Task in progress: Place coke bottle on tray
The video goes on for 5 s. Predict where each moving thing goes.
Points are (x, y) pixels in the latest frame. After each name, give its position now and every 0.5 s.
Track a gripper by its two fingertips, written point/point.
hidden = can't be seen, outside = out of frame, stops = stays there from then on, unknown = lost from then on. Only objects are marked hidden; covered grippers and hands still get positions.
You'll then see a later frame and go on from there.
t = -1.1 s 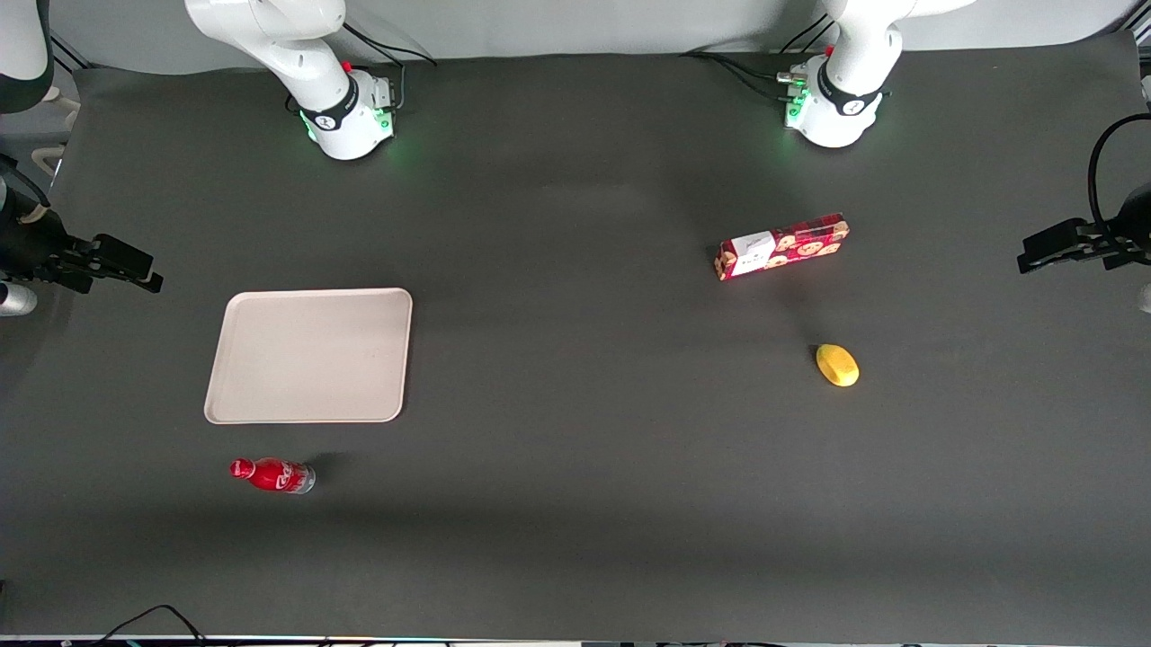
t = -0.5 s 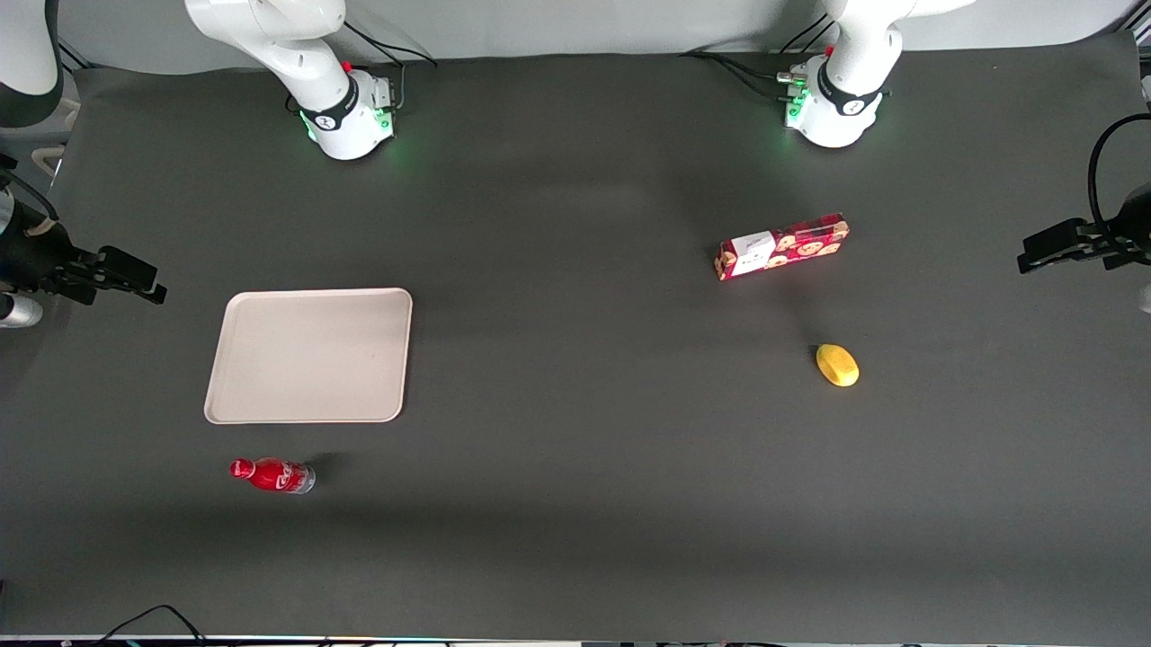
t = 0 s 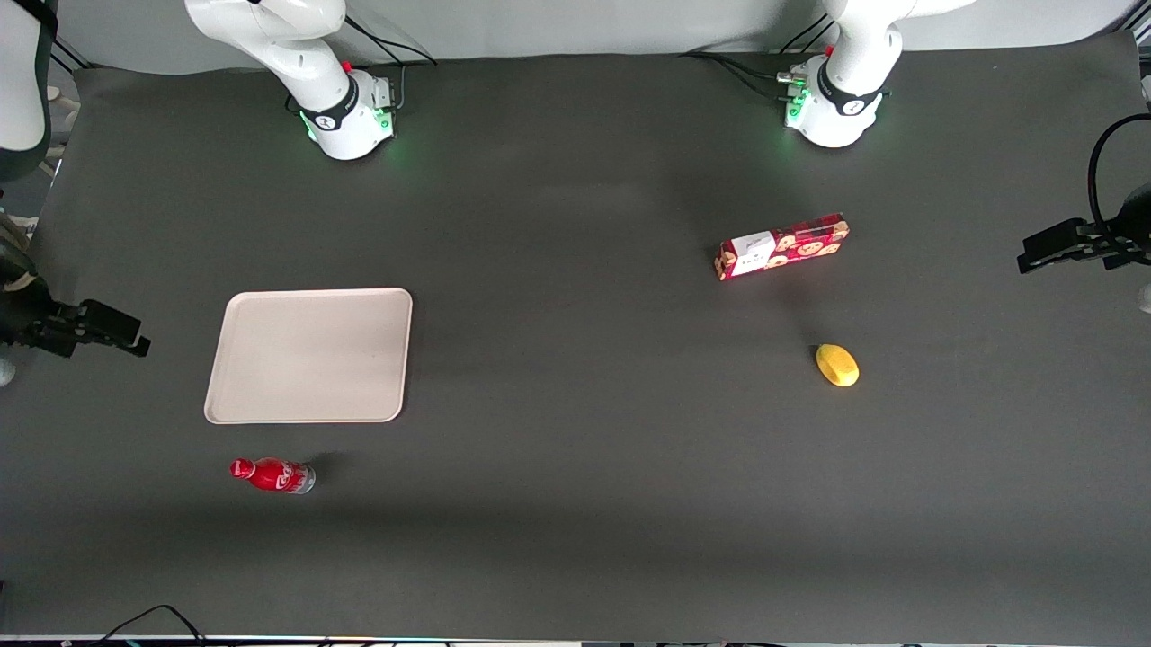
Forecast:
red coke bottle: (275, 474) (275, 474) (275, 474) (275, 474) (275, 474) (275, 474) (275, 475) (272, 476) (233, 450) (171, 408) (116, 366)
gripper: (79, 350)/(146, 350) (116, 437)/(180, 436) (205, 471)/(260, 468) (221, 474)/(274, 471) (235, 470)/(287, 466) (239, 472)/(284, 469) (235, 474)/(278, 470) (247, 473)/(272, 471) (229, 466)/(254, 464) (125, 427)/(157, 427) (68, 351)/(102, 351)

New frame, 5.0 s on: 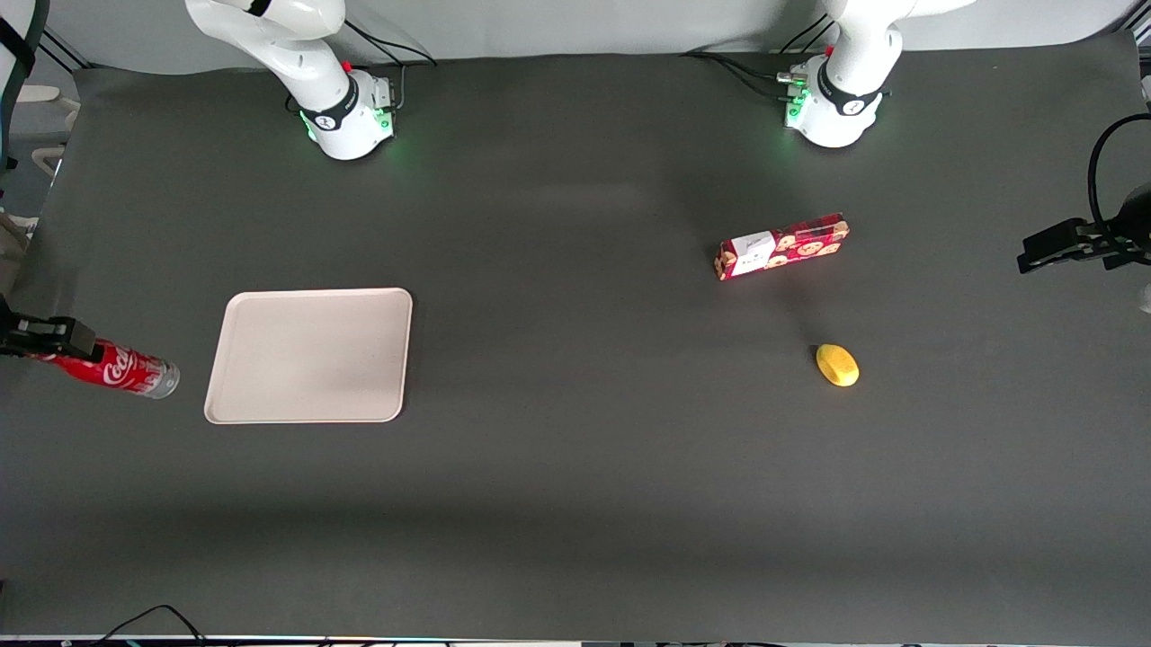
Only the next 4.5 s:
red coke bottle: (113, 368) (148, 327) (182, 324) (200, 330) (215, 335) stops
gripper: (67, 355)/(101, 356) (108, 313)/(138, 313) (150, 311)/(176, 310) (180, 319)/(204, 317) (190, 327)/(213, 325) (193, 330)/(217, 328) (170, 336)/(213, 331) (105, 310)/(166, 305) (85, 265)/(151, 262) (74, 247)/(143, 243)

